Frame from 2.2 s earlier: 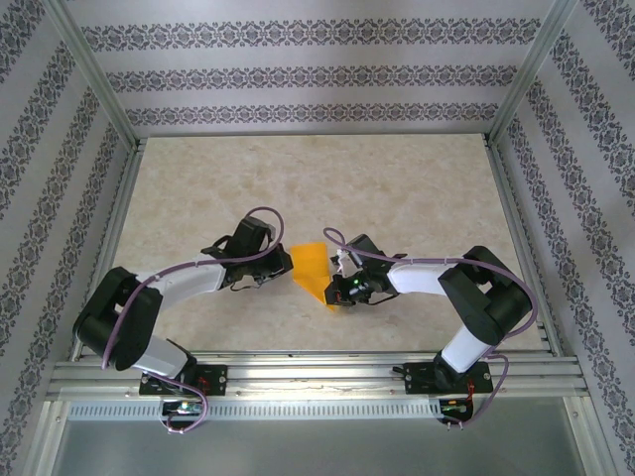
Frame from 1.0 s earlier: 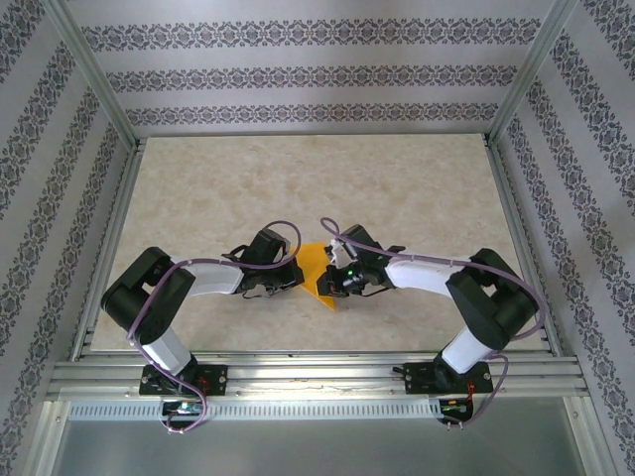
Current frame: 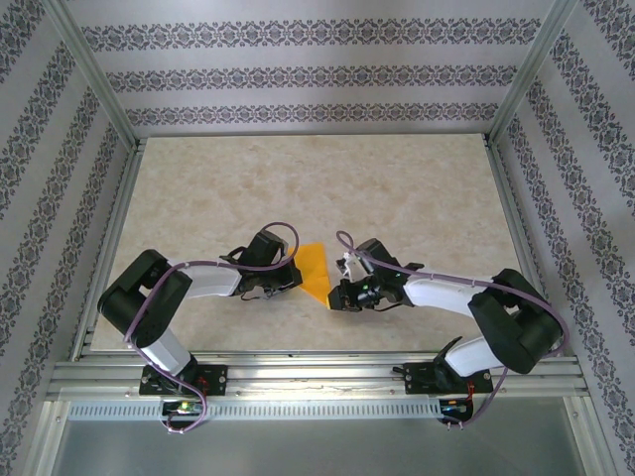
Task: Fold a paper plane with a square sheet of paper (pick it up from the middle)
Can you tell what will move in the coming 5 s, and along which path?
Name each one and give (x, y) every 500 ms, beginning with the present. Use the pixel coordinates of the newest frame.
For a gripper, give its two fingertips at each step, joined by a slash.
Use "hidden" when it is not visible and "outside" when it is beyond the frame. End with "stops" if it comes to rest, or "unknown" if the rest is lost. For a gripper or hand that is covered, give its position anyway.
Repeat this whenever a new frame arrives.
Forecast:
robot's left gripper: (300, 282)/(301, 282) (300, 282)/(301, 282) (299, 281)/(300, 281) (298, 282)/(299, 281) (303, 277)/(304, 276) (308, 286)/(309, 286) (293, 279)/(295, 278) (287, 276)/(289, 274) (280, 274)/(291, 268) stops
robot's right gripper: (327, 306)/(329, 307) (320, 301)/(321, 301) (326, 305)/(327, 305) (319, 298)/(319, 298) (320, 299)/(321, 299) (320, 299)/(321, 299) (321, 299)/(321, 299) (325, 298)/(325, 298) (334, 276)/(340, 277) (328, 276)/(333, 277) (328, 275)/(329, 275)

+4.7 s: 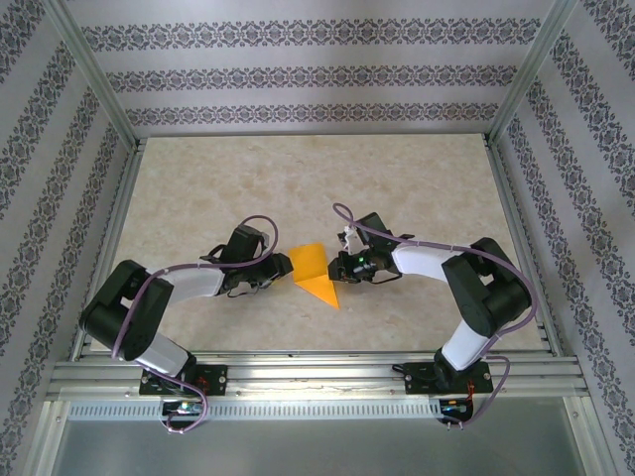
orange paper sheet: (313, 270) (314, 268) (316, 266) (317, 264) (318, 263) (320, 262) (323, 260) (323, 264) (316, 266) (304, 261) (302, 264)
robot's left gripper: (282, 275)/(291, 269) (283, 273)/(294, 266) (287, 272)/(298, 264) (291, 268)/(301, 260) (295, 267)/(304, 259) (303, 261)/(310, 255) (309, 254)/(313, 249) (311, 246)/(312, 244) (304, 245)/(305, 245) (292, 242)/(292, 241) (289, 245)/(290, 245)
robot's right gripper: (328, 277)/(331, 278) (330, 274)/(331, 275) (331, 270)/(332, 271) (334, 270)/(334, 270) (334, 266)/(334, 266) (336, 266)/(336, 266) (337, 270)/(337, 270) (341, 273)/(341, 273) (344, 267)/(349, 271) (344, 284)/(356, 277) (360, 261)/(386, 254)

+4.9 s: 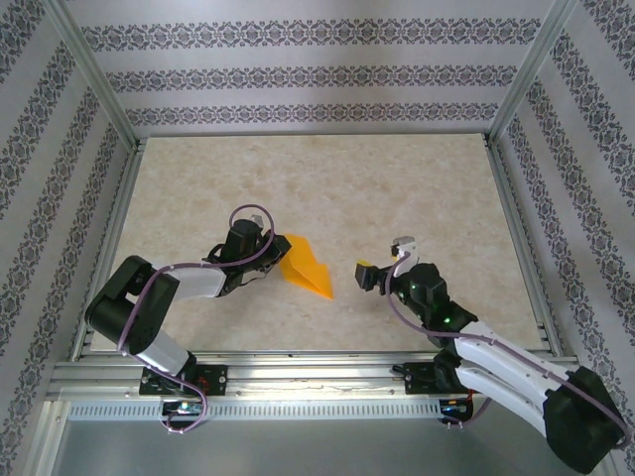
robot's left gripper: (290, 245)/(290, 244) (288, 245)/(289, 245) (288, 245)/(289, 245) (288, 246)/(288, 246) (288, 245)/(288, 245) (288, 246)/(288, 245) (287, 247)/(287, 246) (285, 247)/(286, 246) (285, 247)/(286, 246) (284, 248)/(287, 245) (270, 253)/(276, 245)
robot's right gripper: (359, 261)/(389, 254) (336, 296)/(349, 283) (318, 290)/(328, 278) (310, 290)/(317, 281) (310, 285)/(313, 281) (312, 282)/(314, 280) (311, 284)/(314, 281) (312, 284)/(314, 281) (313, 287)/(316, 284) stops

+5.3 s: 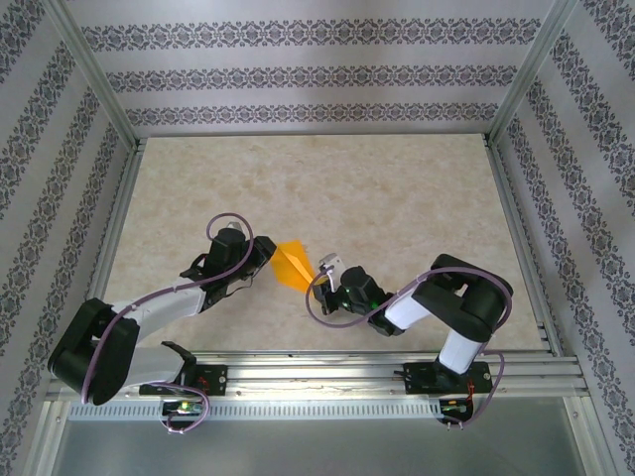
robot's left gripper: (267, 253)/(273, 245) (269, 256)/(274, 250) (275, 257)/(279, 253) (285, 252)/(288, 249) (289, 252)/(292, 249) (300, 253)/(301, 251) stops

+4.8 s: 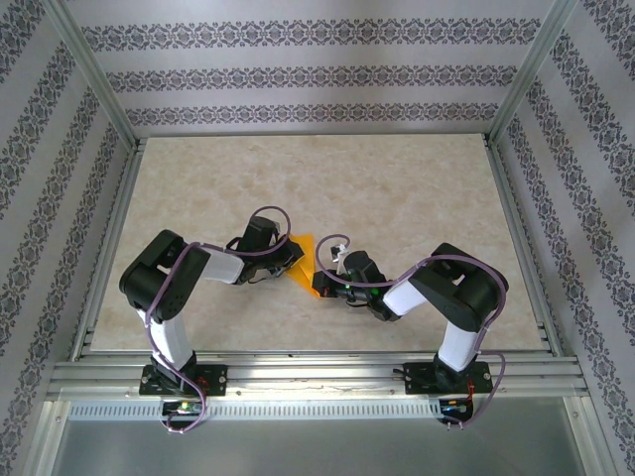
robot's right gripper: (312, 279)/(312, 279) (312, 280)/(315, 280) (315, 275)/(316, 275) (305, 276)/(306, 277) (305, 282)/(305, 282) (308, 289)/(308, 289) (310, 295)/(310, 295) (312, 299)/(313, 300) (313, 307)/(314, 307) (311, 298)/(311, 299) (305, 284)/(305, 285)

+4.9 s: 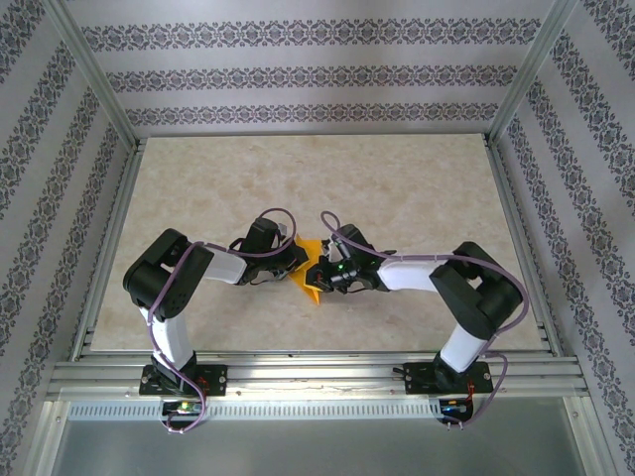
robot's left gripper: (308, 259)/(308, 259) (308, 259)/(308, 259) (308, 260)/(310, 258) (313, 273)/(314, 272) (318, 274)/(319, 273) (315, 263)/(317, 262) (316, 261)/(316, 260) (316, 261)/(316, 260) (317, 259)/(318, 259) (316, 252)/(317, 251) (314, 242)/(315, 242)
robot's right gripper: (305, 283)/(305, 283) (310, 293)/(310, 293) (313, 294)/(314, 294) (319, 296)/(319, 296) (320, 296)/(320, 296) (321, 297)/(321, 297) (323, 276)/(324, 276) (318, 279)/(318, 279) stops

